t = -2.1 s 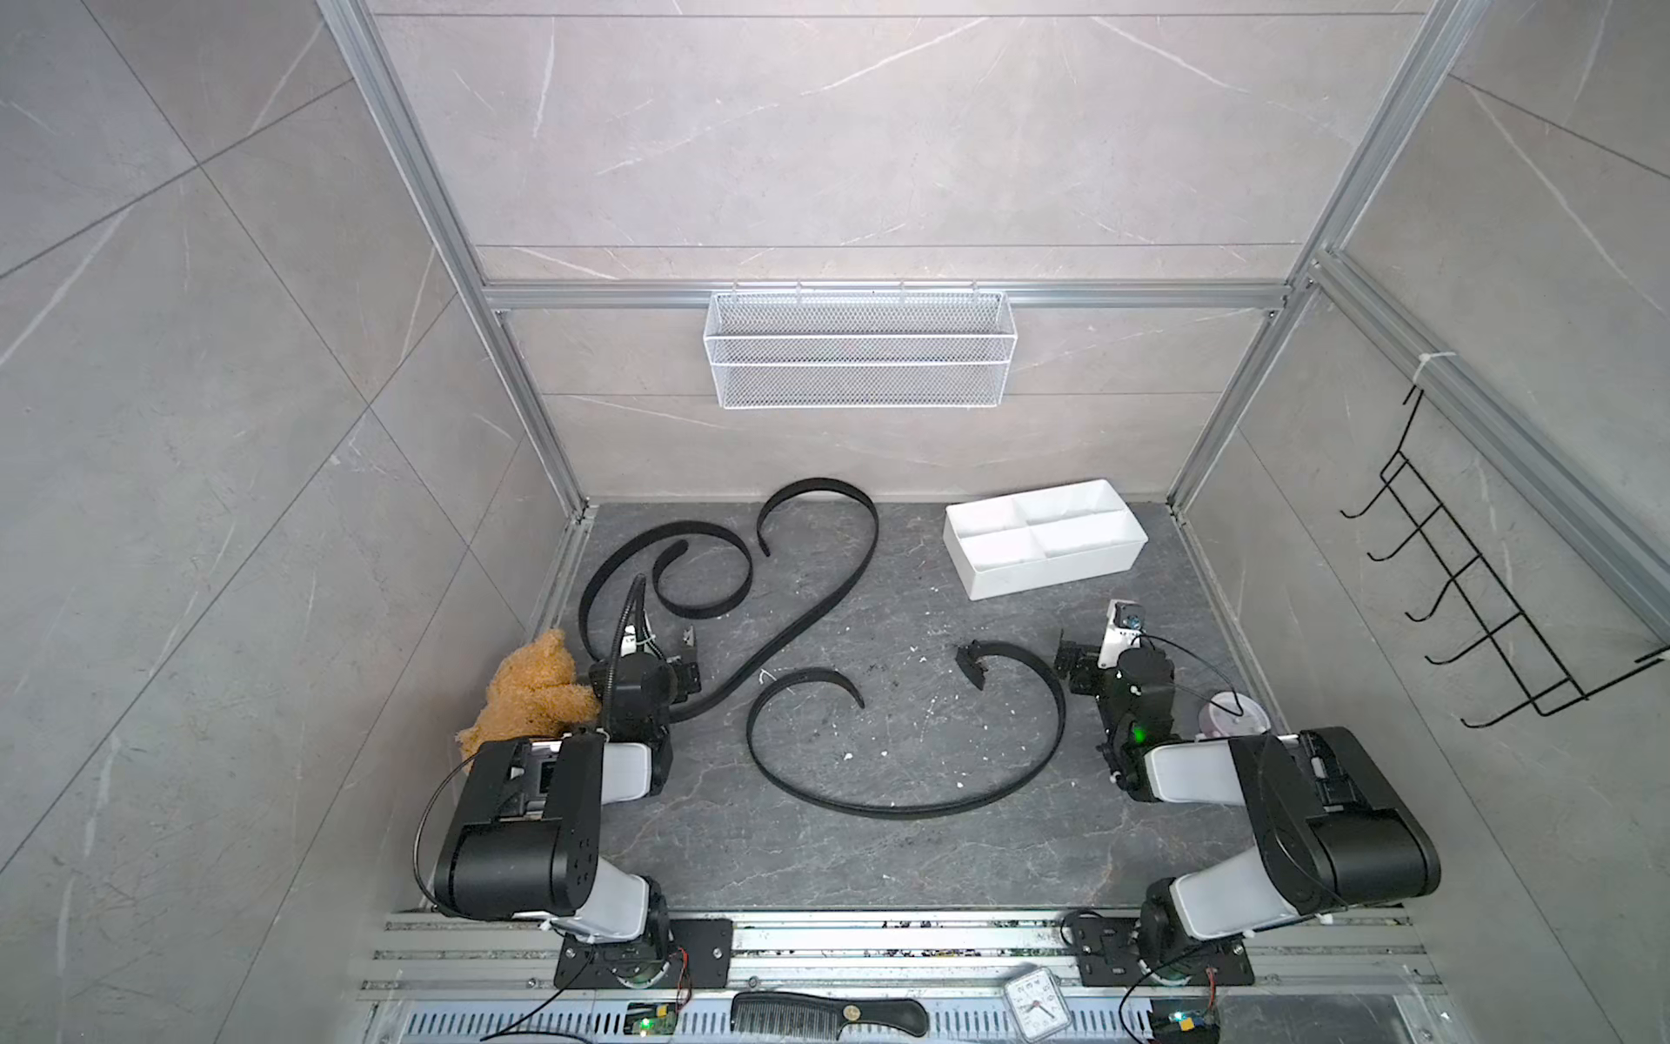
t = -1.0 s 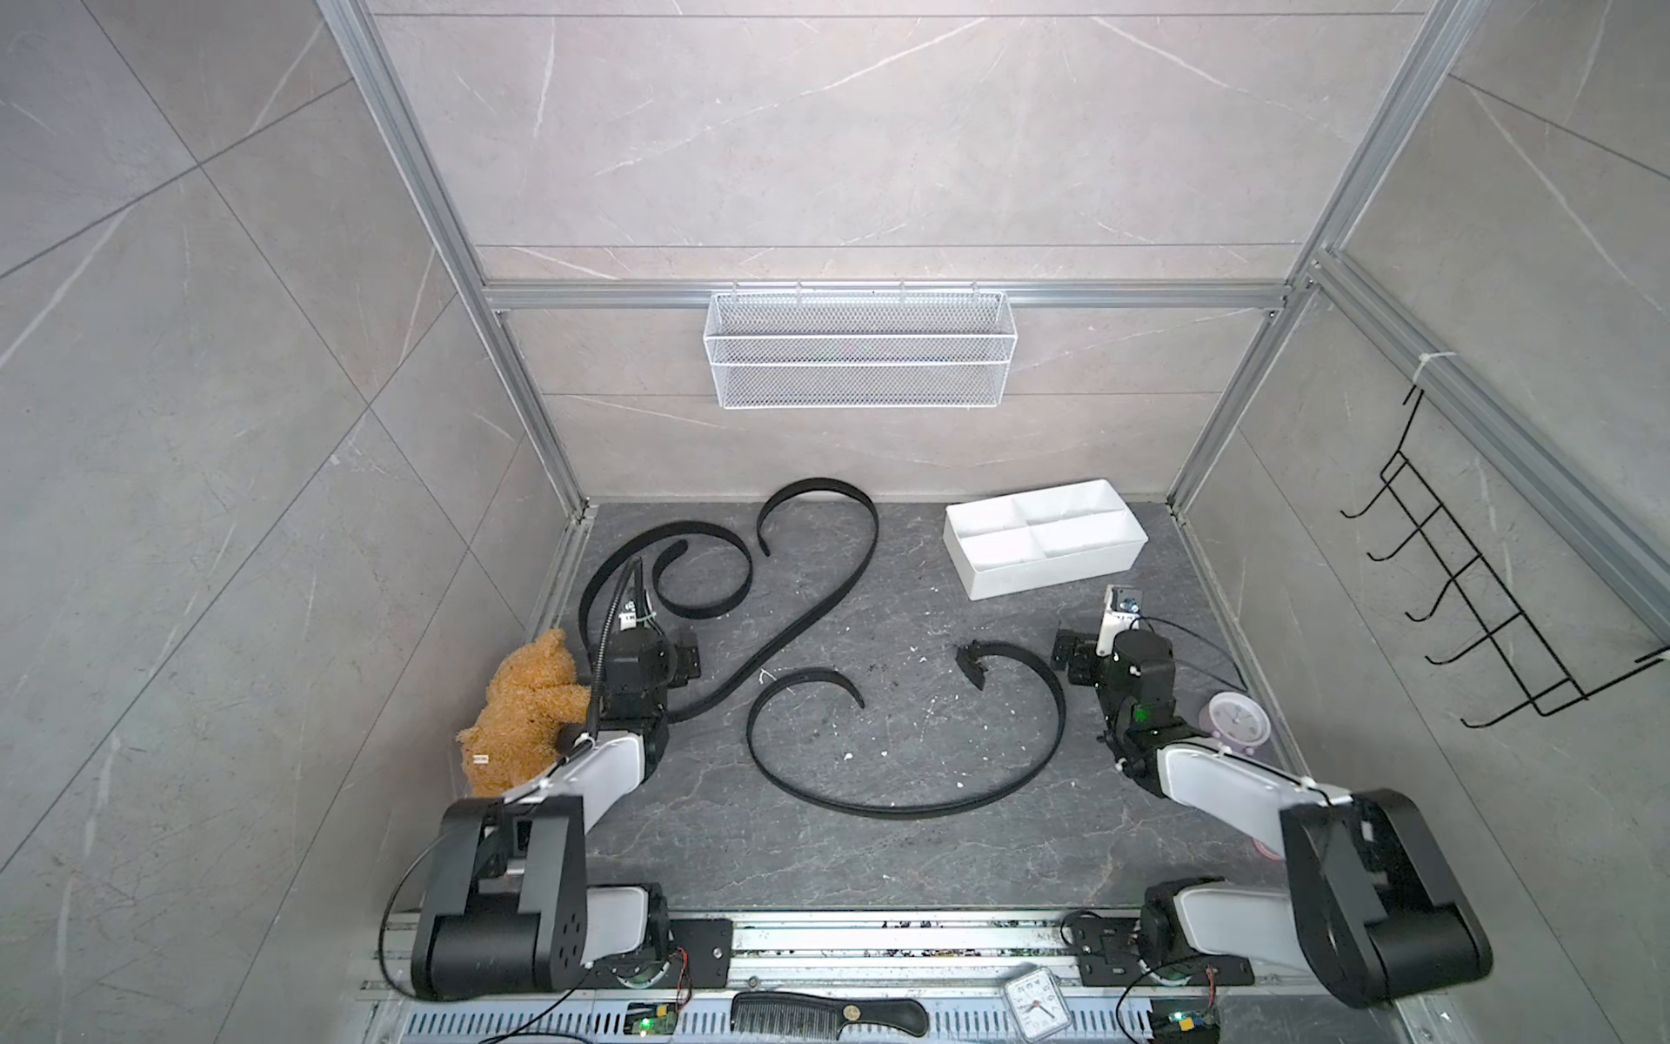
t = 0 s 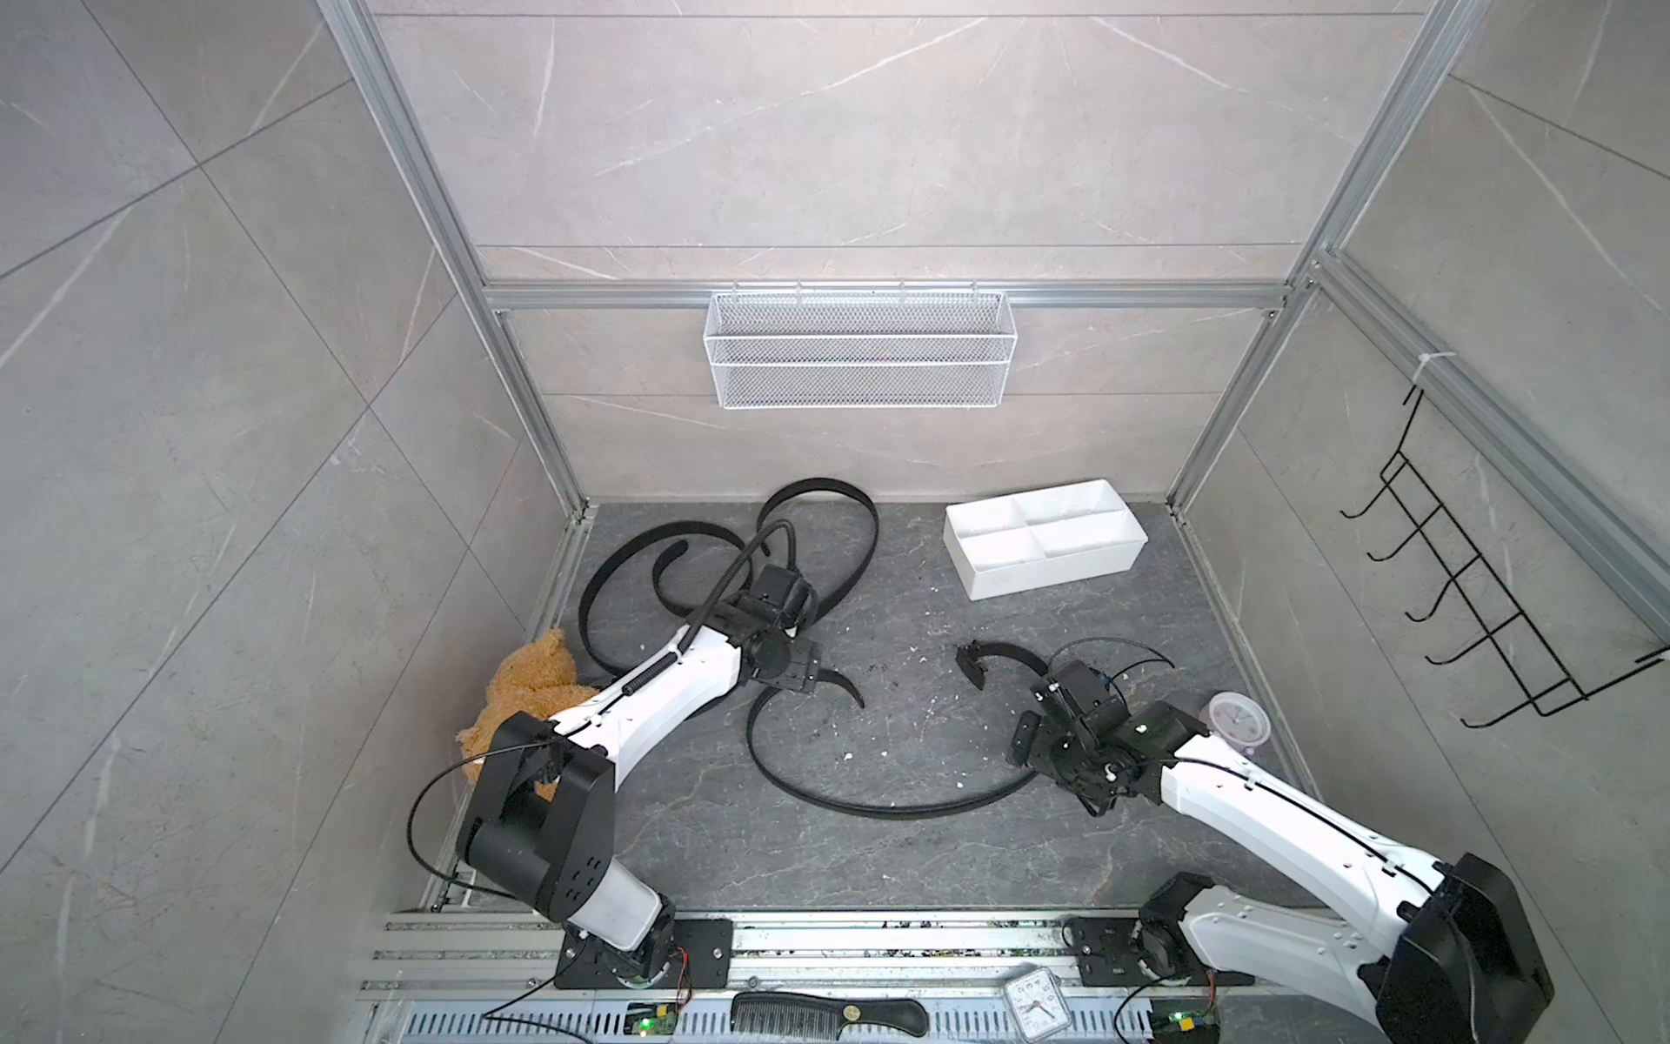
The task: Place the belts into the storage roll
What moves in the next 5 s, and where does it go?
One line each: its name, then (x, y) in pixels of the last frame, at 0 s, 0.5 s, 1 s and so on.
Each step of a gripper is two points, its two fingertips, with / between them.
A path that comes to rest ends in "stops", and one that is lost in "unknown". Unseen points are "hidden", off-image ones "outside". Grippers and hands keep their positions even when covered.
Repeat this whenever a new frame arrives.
short black belt: (905, 731) (905, 731) (905, 731) (905, 734) (903, 741) (879, 720) stops
left gripper: (767, 679)/(814, 689) (790, 693)/(828, 701) (813, 707)/(842, 713) (829, 731)/(849, 735) (835, 770)/(845, 773) (845, 817)/(856, 822) (882, 822)/(892, 825) (869, 814)/(879, 820) stops
right gripper: (1018, 757)/(1070, 793) (1004, 762)/(1059, 794) (990, 767)/(1048, 795) (990, 773)/(1037, 793) (1012, 780)/(1026, 786) (965, 713)/(978, 715) (900, 647)/(913, 647) (950, 639)/(1007, 650) (945, 683)/(987, 692) (940, 727)/(966, 734) (940, 755)/(953, 760)

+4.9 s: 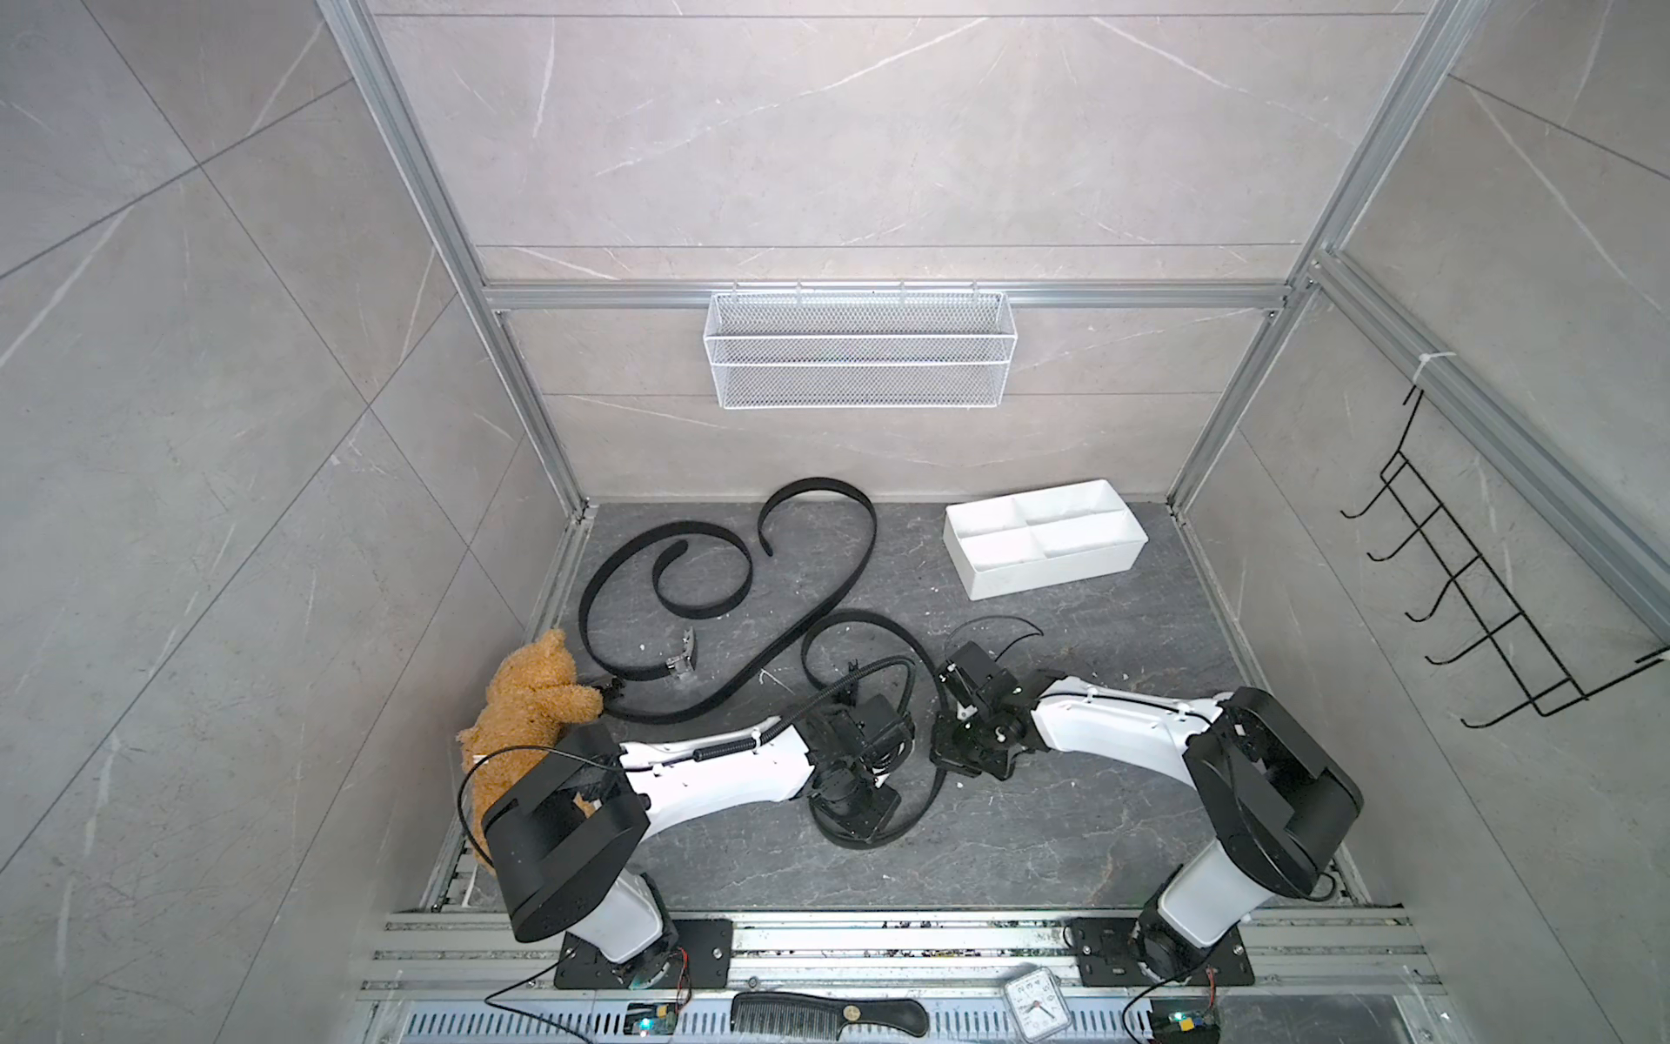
left gripper: (864, 822)/(874, 820) (884, 820)/(895, 816) (905, 817)/(916, 812) (913, 817)/(923, 812) (907, 810)/(917, 805) (902, 802)/(912, 797) (899, 796)/(909, 791) (895, 796)/(905, 791) (895, 796)/(905, 791) (895, 795)/(905, 788) (881, 785)/(903, 757)
right gripper: (937, 762)/(950, 767) (954, 727)/(967, 729) (971, 691)/(984, 692) (973, 686)/(986, 686) (971, 686)/(984, 686) (965, 683)/(981, 684) (961, 697)/(987, 705) (962, 743)/(1000, 761) (942, 770)/(965, 783) (939, 767)/(957, 780) (933, 763)/(953, 775)

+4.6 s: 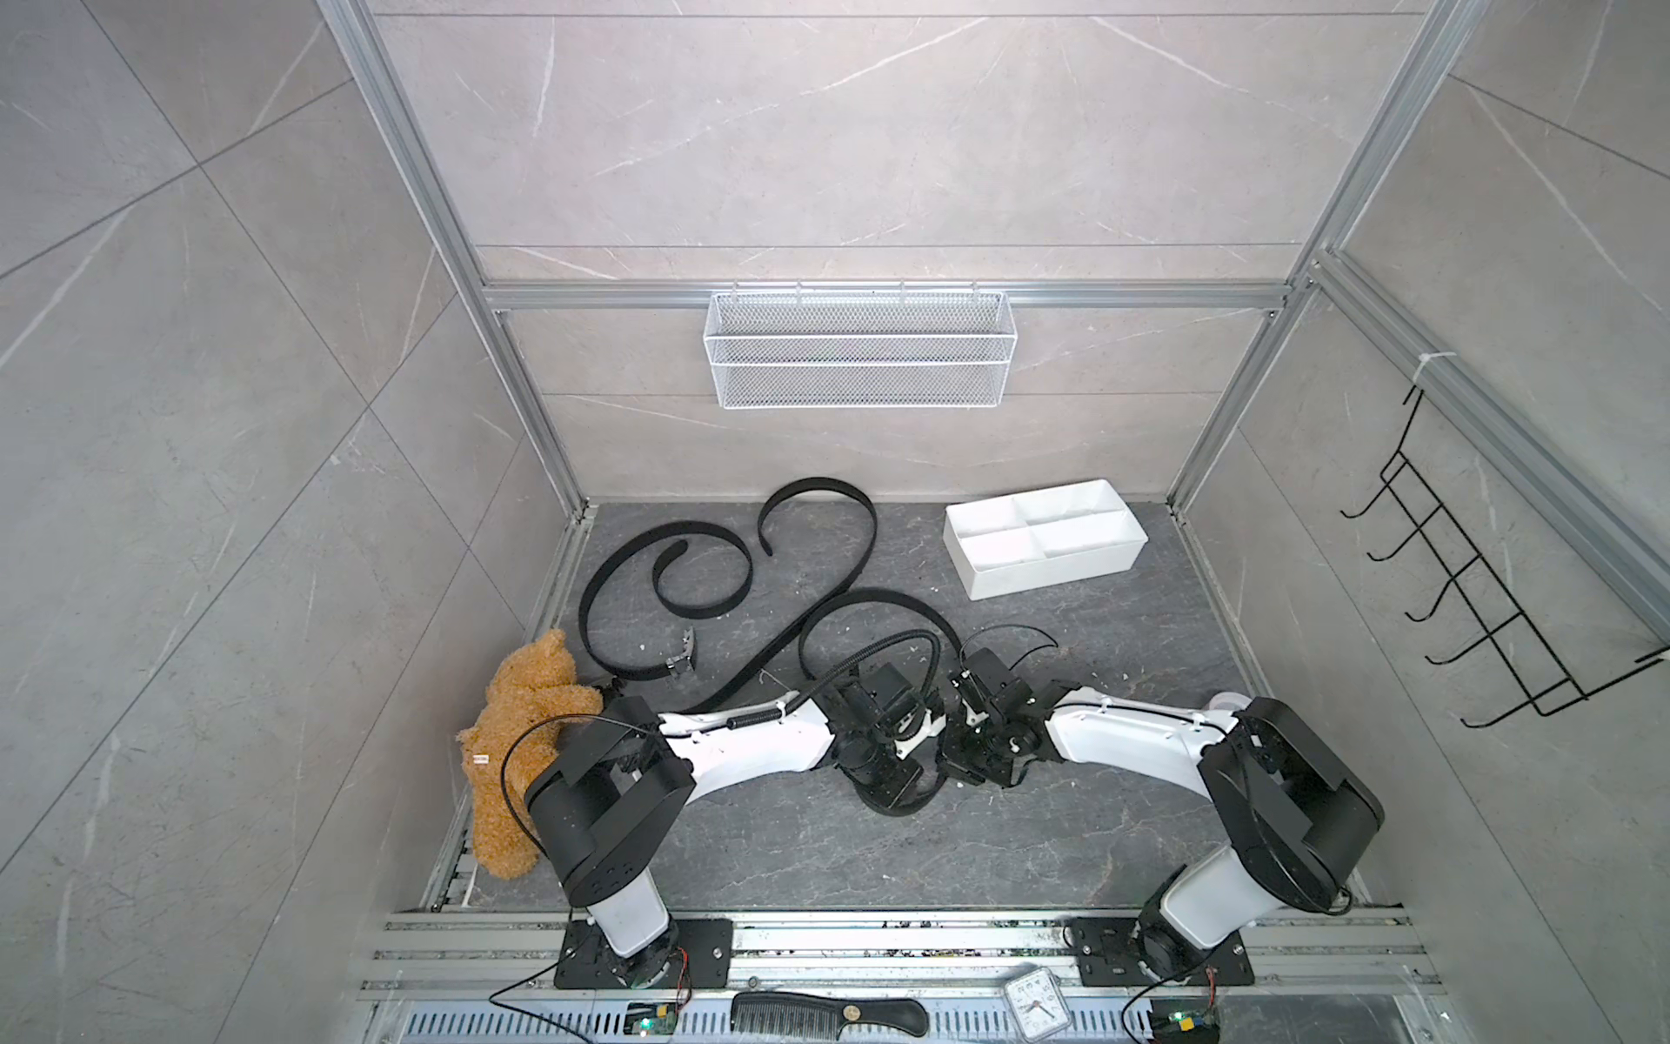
left gripper: (895, 793)/(905, 786) (877, 783)/(902, 750) (859, 772)/(898, 714) (841, 722)/(868, 685) (833, 701)/(851, 681) (831, 699)/(846, 687) (835, 698)/(848, 691) (832, 692)/(845, 687) (825, 698)/(838, 693) (798, 727)/(812, 725) (797, 785)/(810, 781)
right gripper: (937, 767)/(955, 778) (932, 761)/(953, 774) (927, 755)/(950, 771) (893, 719)/(915, 726) (868, 704)/(886, 711) (857, 705)/(873, 719) (869, 713)/(888, 731) (855, 699)/(874, 715) (859, 698)/(877, 714) (893, 706)/(909, 722) (930, 730)/(946, 741)

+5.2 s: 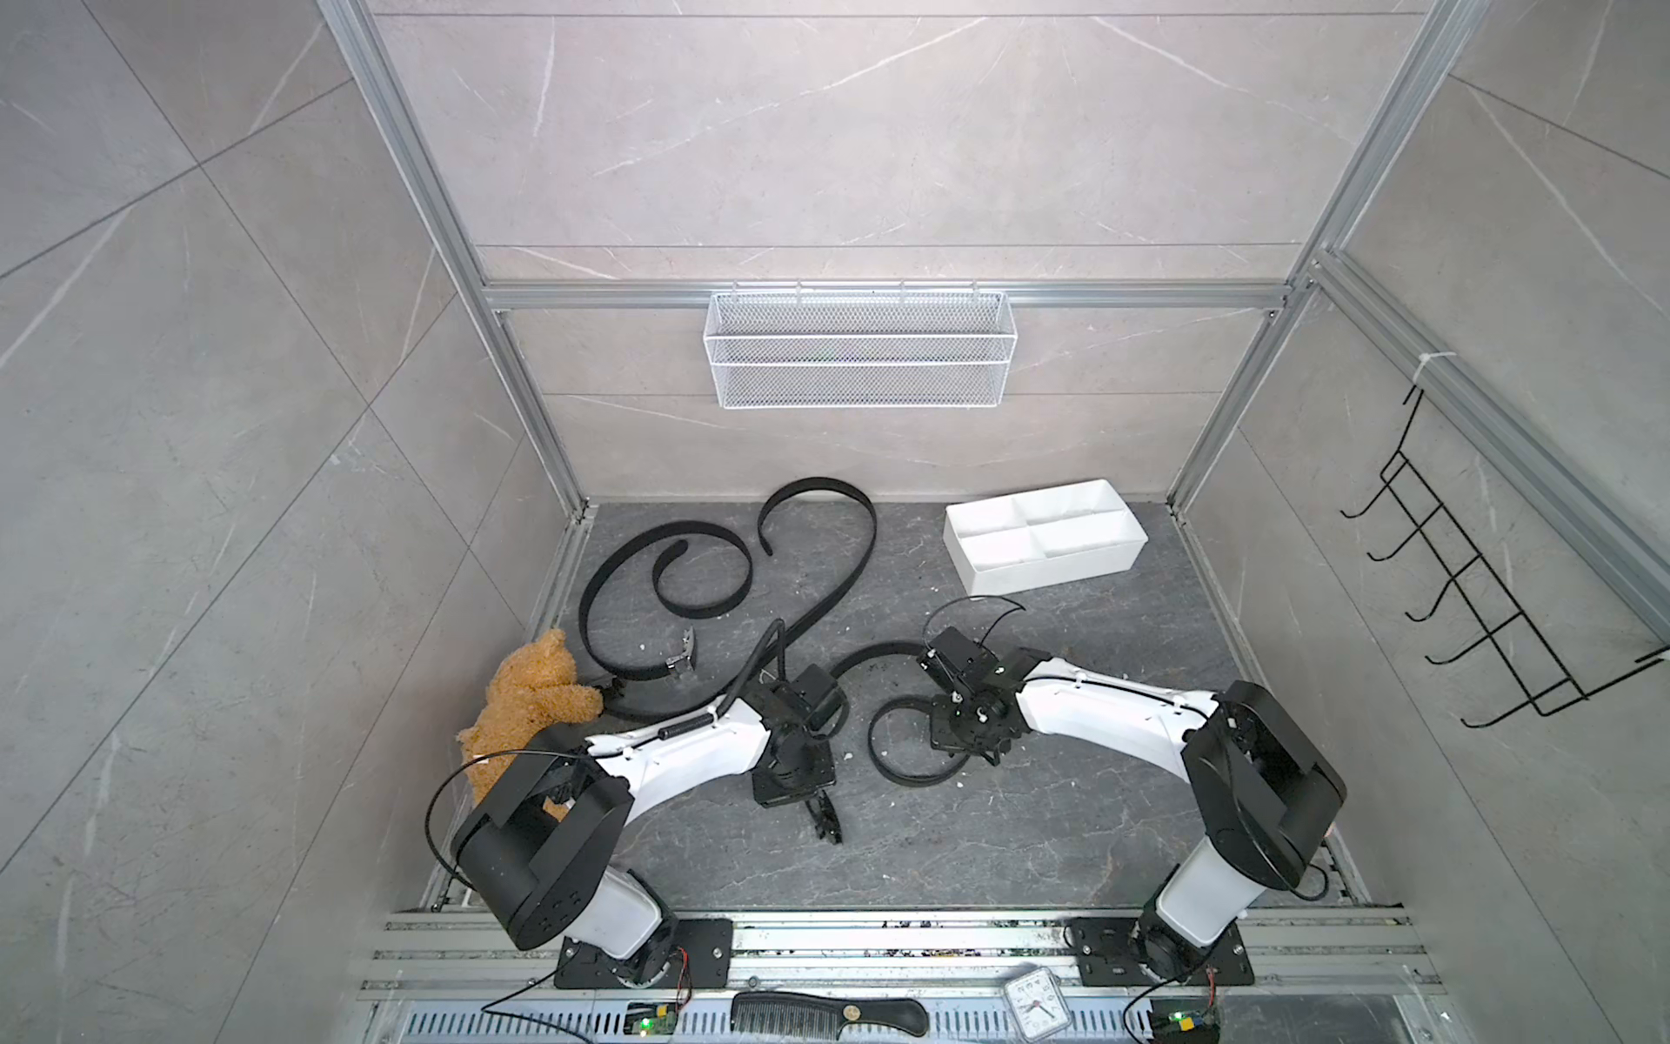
left gripper: (806, 804)/(819, 799) (861, 806)/(872, 796) (905, 780)/(921, 760) (896, 720)/(920, 694) (901, 686)/(928, 670) (918, 691)/(939, 694) (916, 694)/(932, 696) (909, 693)/(925, 695) (903, 692)/(918, 694) (885, 724)/(899, 727) (884, 736)/(897, 738)
right gripper: (939, 744)/(955, 752) (916, 692)/(932, 699) (911, 686)/(926, 694) (920, 675)/(951, 698) (951, 697)/(995, 726) (984, 753)/(1033, 776) (969, 773)/(1013, 795) (953, 782)/(983, 798) (937, 791)/(952, 801) (1015, 736)/(1029, 747) (1032, 708)/(1052, 725)

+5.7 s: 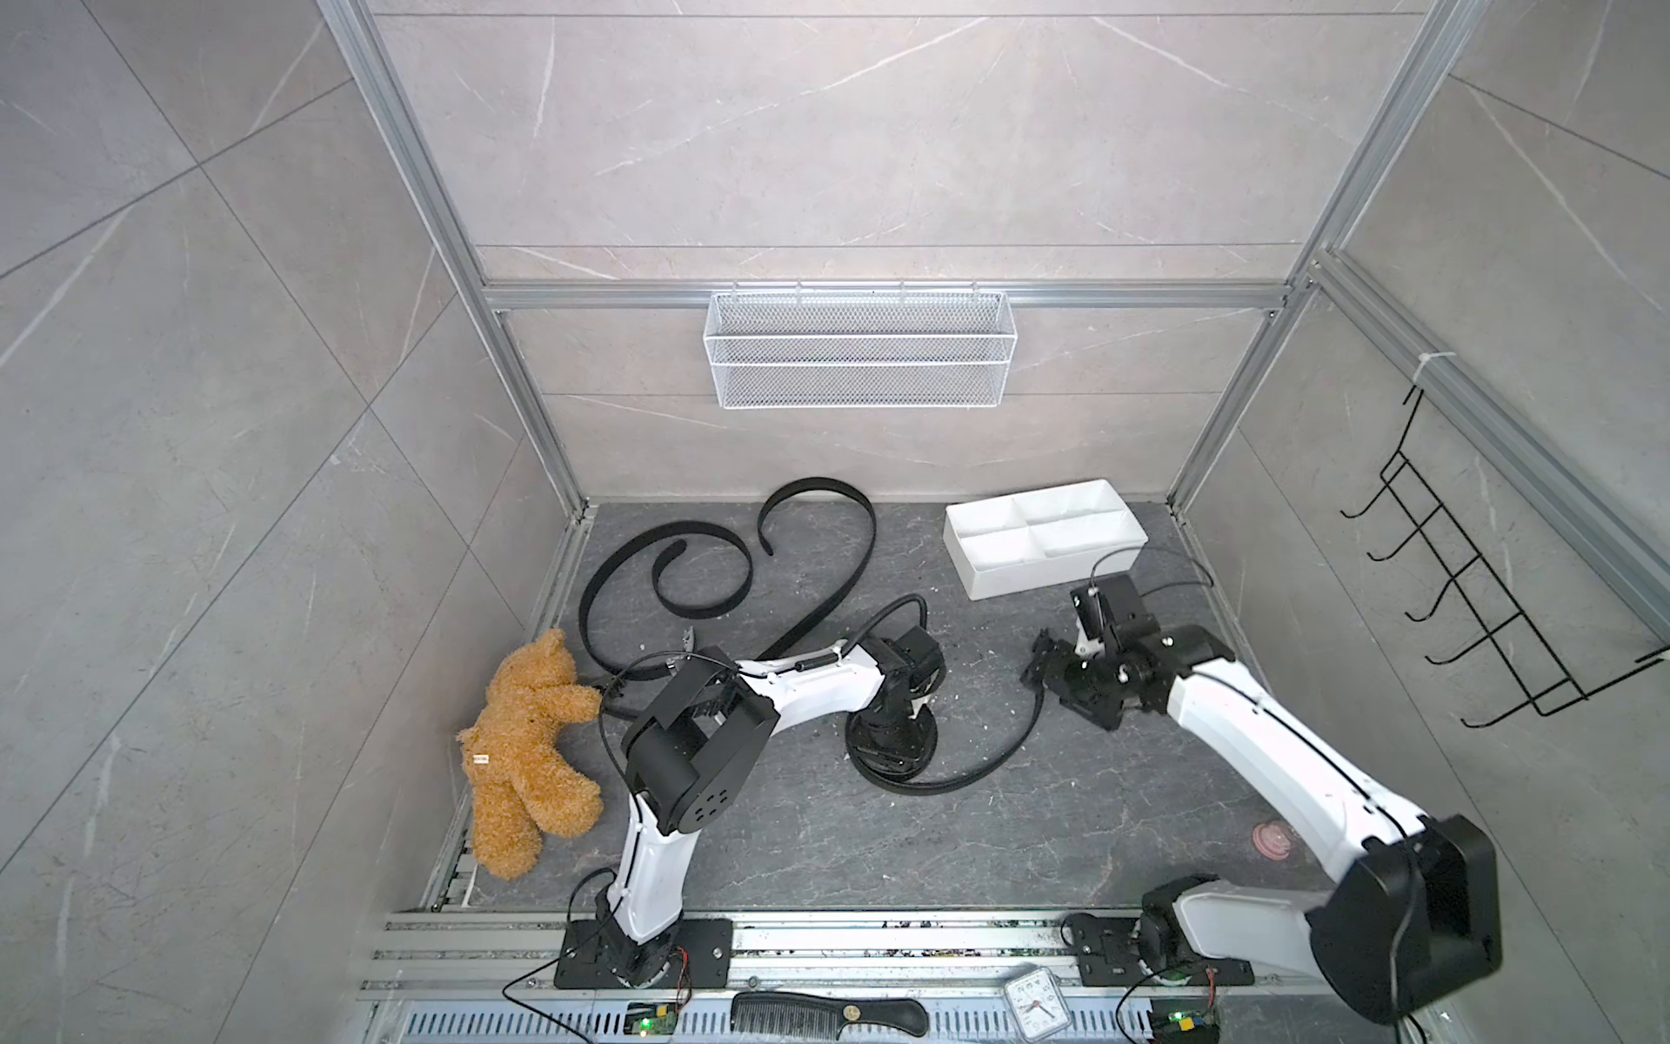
short black belt: (926, 731) (926, 731) (924, 739) (918, 744) (905, 757) stops
left gripper: (887, 746)/(900, 746) (887, 746)/(900, 746) (885, 765)/(898, 765) (882, 812)/(895, 814) (879, 830)/(892, 833) (883, 829)/(896, 831) (894, 827)/(907, 827) stops
right gripper: (1033, 676)/(1067, 705) (973, 760)/(999, 780) (994, 760)/(1007, 767) (971, 702)/(984, 707) (917, 686)/(931, 687) (897, 672)/(926, 675) (953, 689)/(1004, 703) (992, 760)/(1041, 781) (969, 776)/(1002, 797) (951, 781)/(971, 799) (955, 743)/(971, 750)

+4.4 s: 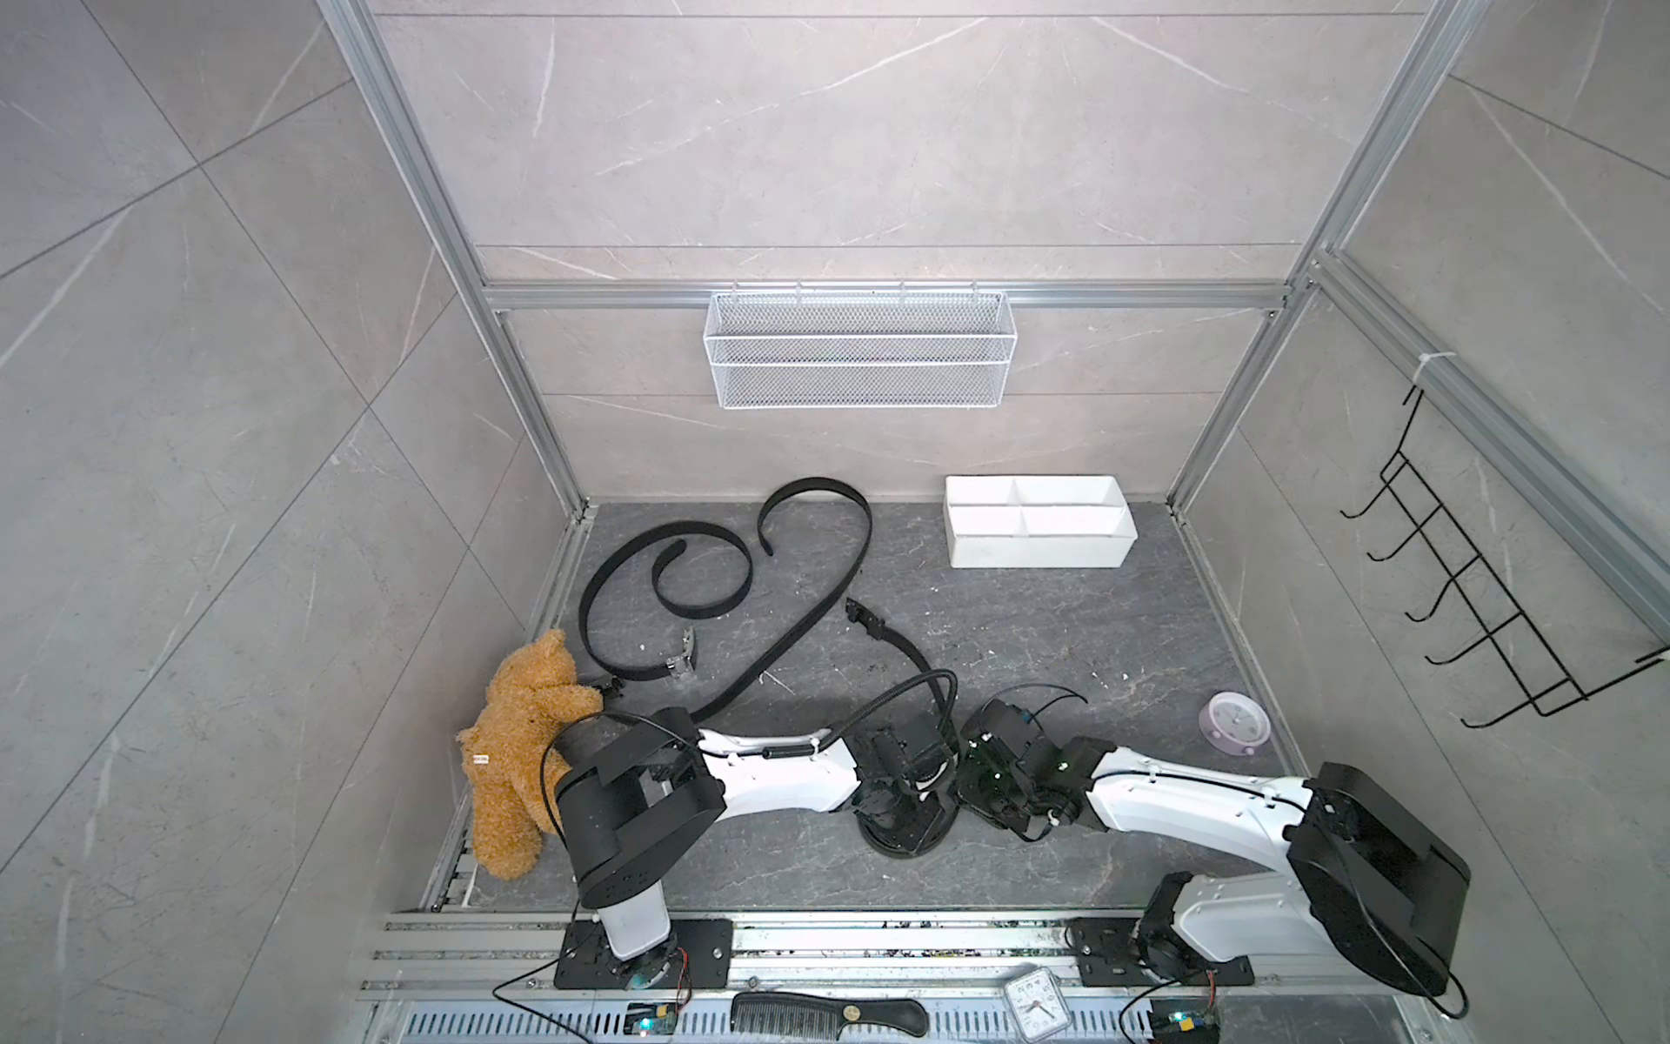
left gripper: (900, 830)/(913, 825) (898, 838)/(911, 833) (924, 833)/(937, 828) (939, 830)/(952, 825) (939, 830)/(952, 825) (935, 830)/(948, 825) (925, 831)/(938, 826) (916, 832)/(929, 827) (908, 833)/(921, 827) (902, 822)/(922, 802) (896, 811)/(923, 778)
right gripper: (950, 788)/(971, 809) (958, 752)/(973, 760) (945, 708)/(962, 714) (942, 671)/(979, 686) (995, 695)/(1044, 723) (1013, 792)/(1061, 828) (990, 799)/(1029, 832) (966, 806)/(997, 835) (947, 812)/(971, 838) stops

